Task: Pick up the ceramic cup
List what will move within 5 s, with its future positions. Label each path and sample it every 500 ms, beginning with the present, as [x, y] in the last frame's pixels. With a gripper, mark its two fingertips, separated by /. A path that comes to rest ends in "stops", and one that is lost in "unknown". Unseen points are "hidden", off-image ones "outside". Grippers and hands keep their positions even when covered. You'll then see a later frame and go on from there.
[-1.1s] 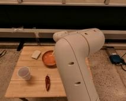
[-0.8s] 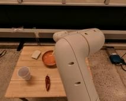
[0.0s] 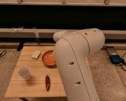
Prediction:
robot's right gripper: [53, 56]/[64, 57] [53, 56]/[64, 57] [53, 56]/[64, 57] [53, 56]/[64, 57] [52, 56]/[64, 57] [47, 60]/[59, 59] [36, 68]/[50, 64] [27, 74]/[41, 67] [24, 75]/[38, 67] [24, 73]/[37, 66] [24, 76]/[37, 68]

